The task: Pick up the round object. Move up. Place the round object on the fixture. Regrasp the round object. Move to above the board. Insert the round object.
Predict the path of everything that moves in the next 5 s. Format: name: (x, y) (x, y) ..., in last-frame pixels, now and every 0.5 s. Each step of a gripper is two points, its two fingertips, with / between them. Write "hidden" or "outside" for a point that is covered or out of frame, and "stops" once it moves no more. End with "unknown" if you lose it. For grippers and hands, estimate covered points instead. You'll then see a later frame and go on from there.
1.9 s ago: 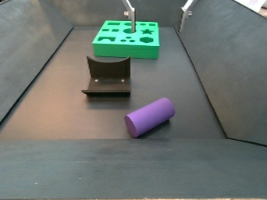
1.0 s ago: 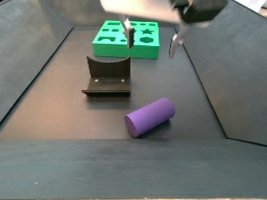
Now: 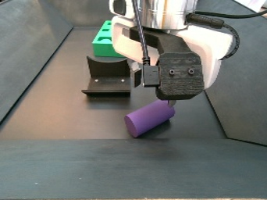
purple cylinder: (150, 117) (150, 117) (150, 117) (147, 117) (145, 115) (144, 111) (145, 97) (147, 78) (147, 51) (137, 37) (122, 30)
gripper: (138, 86)/(169, 103) (139, 98)/(168, 116) (139, 109)/(165, 127) (146, 114)/(158, 122) (144, 114)/(156, 122) (143, 111)/(155, 120) (145, 97)/(158, 106) (146, 80)/(160, 89) (149, 53)/(166, 61) (132, 41)/(148, 45) (118, 33)/(133, 35)

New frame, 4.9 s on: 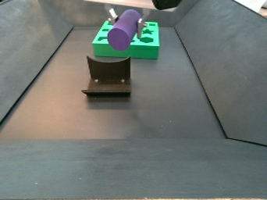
purple cylinder: (124, 30) (116, 27) (111, 23) (106, 19) (108, 46) (107, 58) (106, 66) (106, 69) stops
gripper: (120, 34)/(135, 37) (111, 32)/(125, 32) (100, 22)/(116, 22) (99, 18)/(115, 19) (101, 39)/(115, 39) (101, 65)/(114, 65) (101, 68)/(114, 68) (91, 62)/(121, 62) (86, 39)/(120, 38) (86, 16)/(120, 15) (88, 7)/(122, 4)

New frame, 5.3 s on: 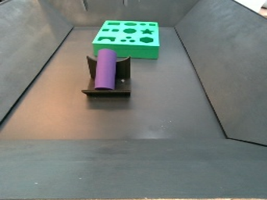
purple cylinder: (106, 69) (106, 69) (106, 69) (106, 69) (106, 69) (106, 69) (106, 69) (106, 69) (106, 69) (105, 62) (95, 40)
gripper: (88, 8)/(122, 4) (87, 9)/(123, 6) (88, 8)/(124, 5) (88, 6)/(125, 4) (87, 6)/(125, 2) (91, 24)/(127, 20) (94, 48)/(127, 45) (96, 65)/(126, 63) (95, 68)/(125, 66) (99, 61)/(113, 61) (89, 38)/(105, 38)

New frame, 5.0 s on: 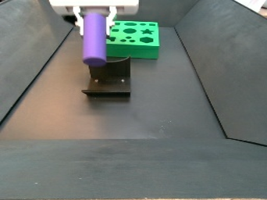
purple cylinder: (95, 40) (87, 18) (81, 0) hidden hidden hidden hidden hidden hidden hidden (131, 0)
gripper: (89, 38)/(105, 38) (81, 14)/(99, 14) outside outside outside outside outside outside outside outside outside

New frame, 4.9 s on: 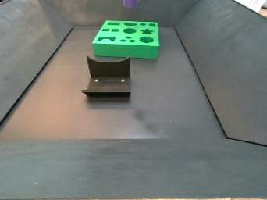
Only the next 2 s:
purple cylinder: (131, 0) (131, 0) (129, 5) (129, 11) (130, 17)
gripper: outside outside outside/(134, 0) (124, 5)/(134, 6) (125, 12)/(135, 13)

